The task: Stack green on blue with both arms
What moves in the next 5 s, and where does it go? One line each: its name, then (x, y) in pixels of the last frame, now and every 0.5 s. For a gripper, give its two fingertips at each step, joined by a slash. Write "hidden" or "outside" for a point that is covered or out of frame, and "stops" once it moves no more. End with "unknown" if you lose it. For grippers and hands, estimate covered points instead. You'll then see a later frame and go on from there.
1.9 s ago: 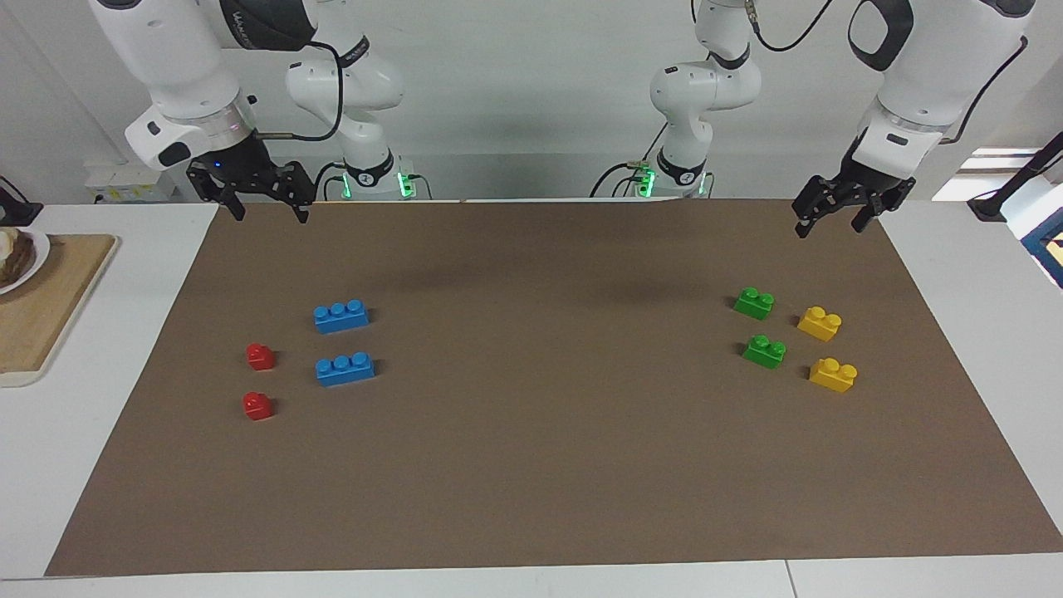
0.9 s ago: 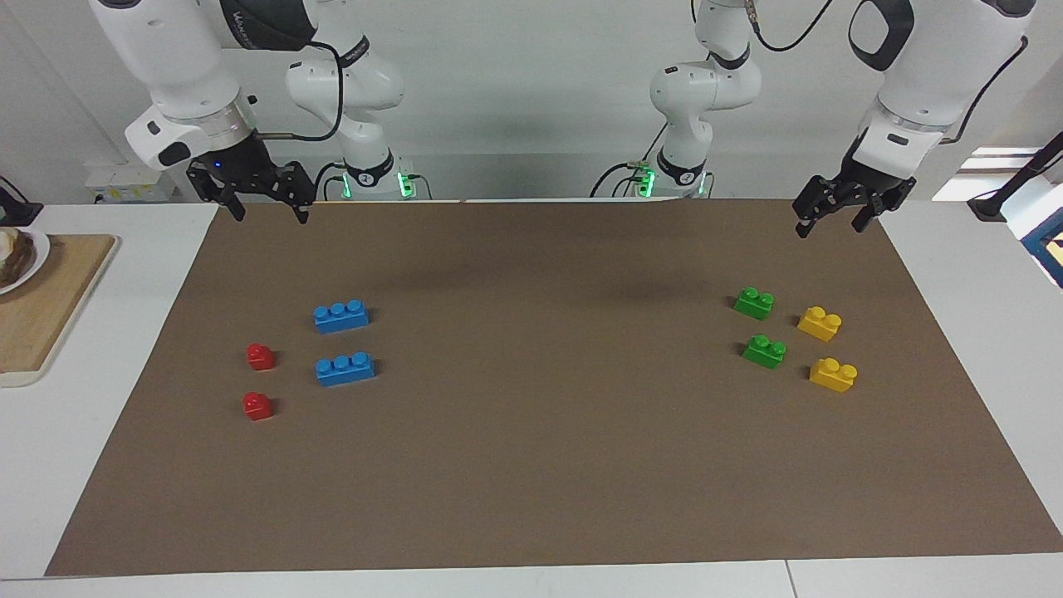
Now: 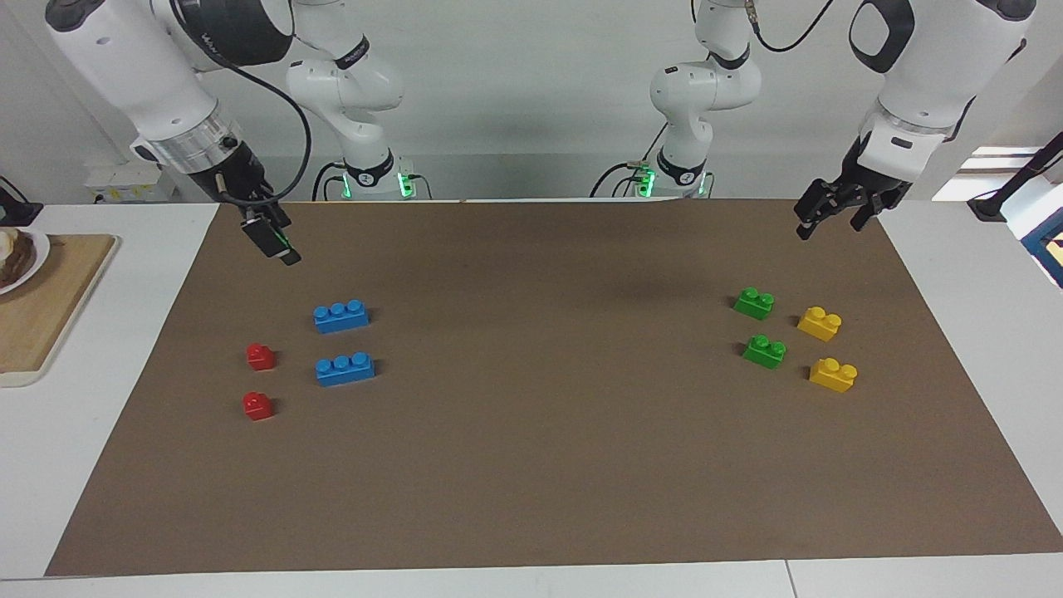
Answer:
long blue brick: (345, 369) (345, 369) (345, 369) (345, 369) (345, 369) (345, 369) (345, 369) (345, 369) (347, 370) (375, 361) (488, 333)
robot's left gripper: (807, 234)/(857, 225) (802, 247)/(836, 225) (791, 276)/(809, 247) (788, 318)/(795, 285) (787, 339)/(791, 304) (787, 361)/(791, 325) (782, 372)/(785, 336) (777, 376)/(779, 339) (772, 370)/(773, 352) (774, 370)/(775, 356) (773, 348)/(771, 332)
robot's right gripper: (285, 226)/(295, 259) (295, 253)/(286, 293) (306, 307)/(296, 350) (309, 333)/(305, 375) (319, 351)/(315, 391) (328, 353)/(327, 392) (330, 360)/(330, 397) (330, 363)/(330, 399) (332, 376)/(334, 390) (353, 368)/(354, 383) (486, 331)/(488, 348)

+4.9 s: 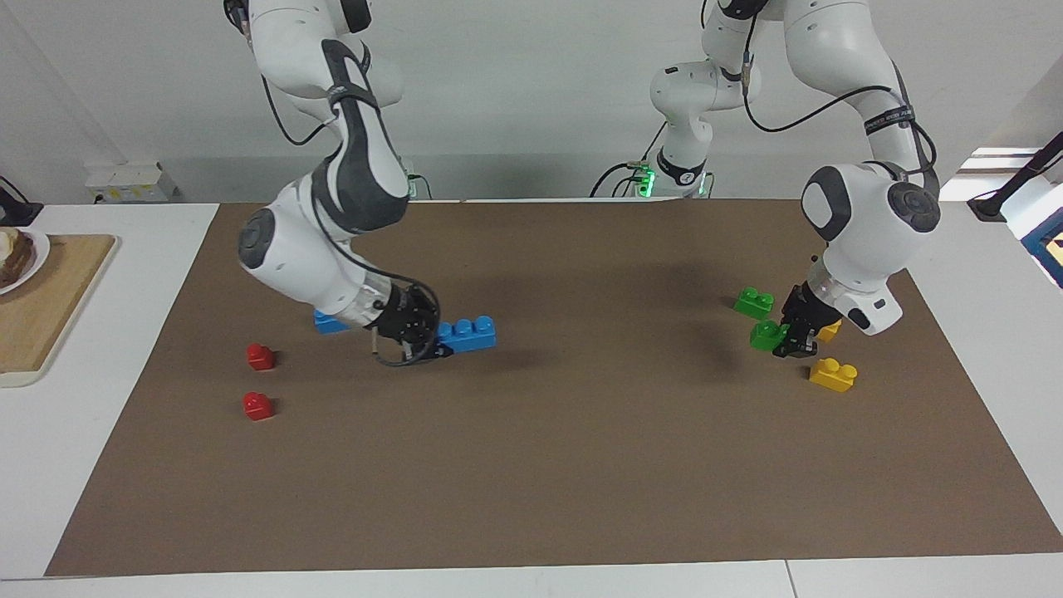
long blue brick: (467, 334) (551, 332) stops
green brick: (771, 337) (705, 316) (643, 304) (598, 299) (577, 301) (564, 310) (559, 319) stops
robot's left gripper: (779, 351)/(778, 336) (713, 330)/(709, 313) (657, 320)/(654, 304) (610, 315)/(607, 301) (586, 317)/(582, 303) (575, 327)/(572, 313) (572, 339)/(570, 326) (568, 342)/(568, 329) (569, 346)/(569, 330) (596, 350)/(595, 313) (673, 332)/(672, 295)
robot's right gripper: (465, 333)/(466, 350) (535, 331)/(536, 346) (538, 331)/(539, 345) (533, 335)/(533, 349) (533, 336)/(532, 351) (533, 336)/(532, 351) (533, 336)/(532, 351) (533, 337)/(532, 351) (533, 337)/(532, 351) (533, 333)/(532, 353) (515, 330)/(510, 369)

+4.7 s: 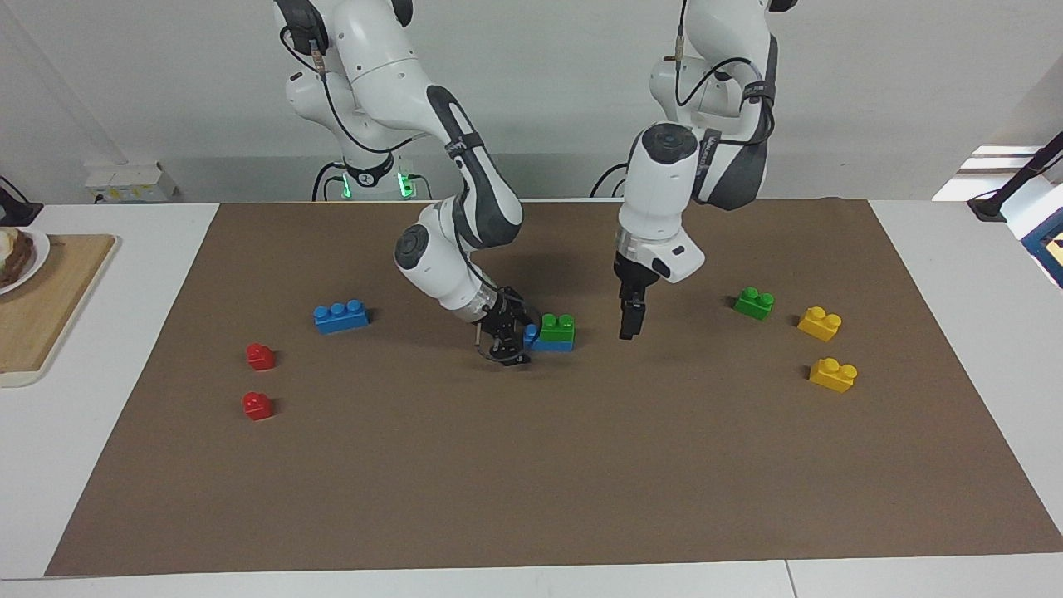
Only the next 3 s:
robot's left gripper: (625, 339)/(622, 302) (712, 335)/(713, 297) (789, 301)/(816, 273) (801, 273)/(849, 261) (804, 252)/(856, 243) (793, 242)/(843, 236) (801, 234)/(851, 228)
robot's right gripper: (530, 327)/(527, 359) (477, 329)/(475, 370) (383, 328)/(406, 357) (290, 302)/(336, 312) (249, 225)/(307, 228) (220, 220)/(283, 217) (220, 221)/(282, 218)

